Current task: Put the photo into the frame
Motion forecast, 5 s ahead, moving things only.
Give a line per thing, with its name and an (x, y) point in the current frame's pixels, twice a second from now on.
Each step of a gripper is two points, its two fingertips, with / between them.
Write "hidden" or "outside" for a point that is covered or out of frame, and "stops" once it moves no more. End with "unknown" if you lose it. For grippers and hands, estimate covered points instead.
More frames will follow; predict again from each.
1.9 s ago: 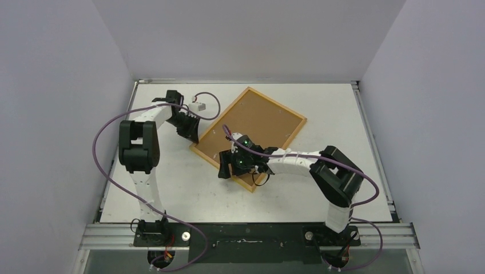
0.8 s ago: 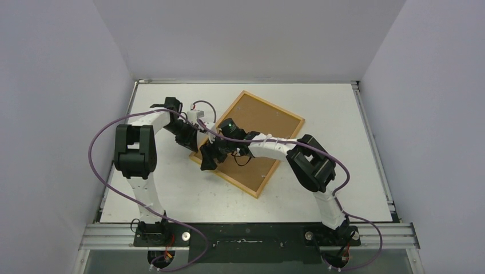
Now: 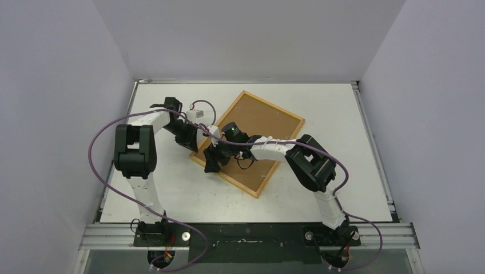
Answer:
robot's right gripper: (205, 171)/(212, 161) (207, 172)/(214, 162) (210, 174)/(217, 164) (210, 175)/(217, 166) (208, 177)/(215, 169) (206, 177)/(214, 169) (204, 175)/(213, 169) (208, 175)/(217, 171) (207, 174)/(216, 170) (204, 172)/(213, 168) (203, 172)/(212, 168)

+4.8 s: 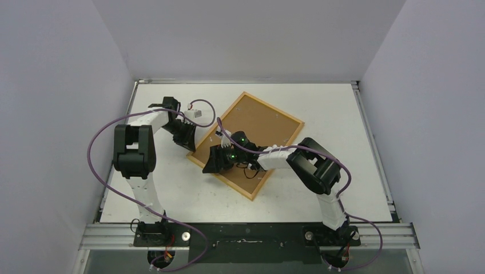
wooden picture frame: (247, 143) (250, 143) (261, 144) (265, 145) stops
robot's left gripper: (194, 150)/(195, 150) (197, 152)/(198, 152) (212, 164)/(214, 165) (212, 150)/(214, 150) (219, 155)/(221, 155) stops
robot's right gripper: (203, 172)/(212, 168) (218, 161)/(229, 158) (265, 130)/(282, 133) (231, 147)/(245, 146) (223, 150)/(236, 149) (219, 151)/(231, 150) (218, 152)/(229, 151) (214, 155)/(225, 154) (221, 154)/(232, 153) (220, 155)/(232, 154) (217, 153)/(228, 152)

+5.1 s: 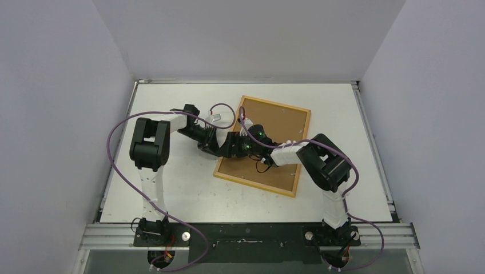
wooden picture frame: (265, 145) (265, 145) (265, 145) (265, 145) (265, 145) (265, 145) (266, 145) (268, 146) (270, 147) (274, 150) (274, 151)
robot's left gripper: (221, 155)/(222, 155) (221, 155)/(222, 155) (221, 155)/(222, 155) (221, 155)/(222, 155) (221, 155)/(222, 155) (221, 155)/(222, 155) (221, 155)/(222, 155) (221, 155)/(222, 155) (225, 161)/(226, 161) (217, 151)/(219, 150) (194, 138)/(196, 137)
robot's right gripper: (217, 153)/(228, 151) (214, 153)/(225, 151) (216, 154)/(228, 151) (220, 157)/(232, 154) (217, 154)/(229, 151) (216, 153)/(227, 150) (215, 152)/(227, 150) (215, 152)/(227, 149) (244, 131)/(259, 131) (244, 128)/(259, 129) (229, 126)/(240, 125)

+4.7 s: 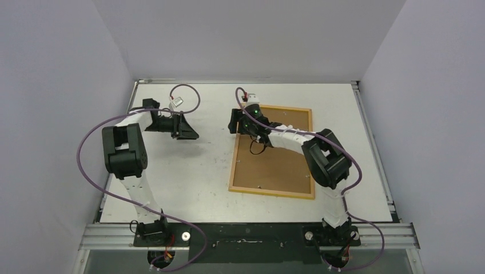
wooden picture frame: (274, 151) (274, 151) (274, 151) (271, 153) (266, 158) (260, 162) stops
robot's left gripper: (198, 137)/(200, 136) (193, 140)/(195, 138) (193, 141)/(195, 139) (193, 142)/(195, 140) (193, 143)/(195, 141) (188, 140)/(190, 139) (192, 144)/(195, 143) (200, 152)/(202, 151) stops
robot's right gripper: (230, 126)/(242, 125) (229, 123)/(240, 121) (233, 124)/(239, 123) (233, 124)/(243, 122) (235, 125)/(240, 124) (219, 159)/(223, 155) (215, 178)/(221, 163) (216, 154)/(221, 148) (216, 163)/(220, 157) (211, 169)/(214, 162) (212, 172)/(215, 165)

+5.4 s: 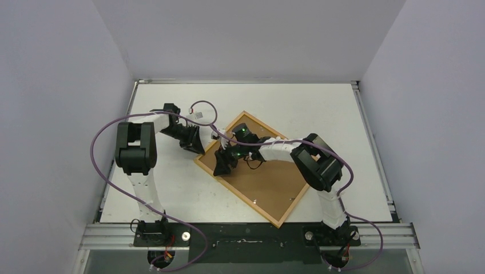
robot's right gripper: (214, 175)/(217, 167) (215, 179)/(218, 172) (213, 180)/(216, 174) (211, 178)/(214, 172) (210, 178)/(215, 171) (216, 174)/(222, 169) (212, 178)/(219, 173) (210, 178)/(216, 173) (208, 177)/(214, 172) (215, 164)/(226, 159) (248, 131)/(265, 131)

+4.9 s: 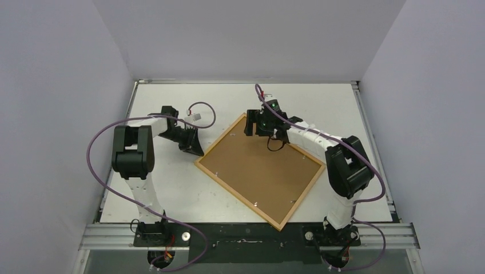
wooden picture frame: (261, 168) (261, 168) (261, 168) (253, 164) (244, 159) (239, 157) (251, 161) (259, 163) stops
robot's left gripper: (203, 154)/(204, 154) (209, 128)/(213, 129) (219, 135)/(223, 137) (221, 137)/(223, 138) (203, 136)/(205, 135) (191, 146)/(193, 145) (202, 160)/(204, 159) (204, 161)/(204, 161) (204, 147)/(206, 146) (208, 146)/(210, 145) (209, 146)/(210, 145)
robot's right gripper: (246, 131)/(262, 131) (273, 138)/(295, 141) (277, 143)/(299, 147) (277, 142)/(298, 145) (274, 142)/(295, 145) (283, 141)/(305, 146) (277, 137)/(298, 141) (220, 142)/(235, 135) (208, 153)/(218, 141) (206, 161)/(215, 149) (207, 162)/(215, 150)

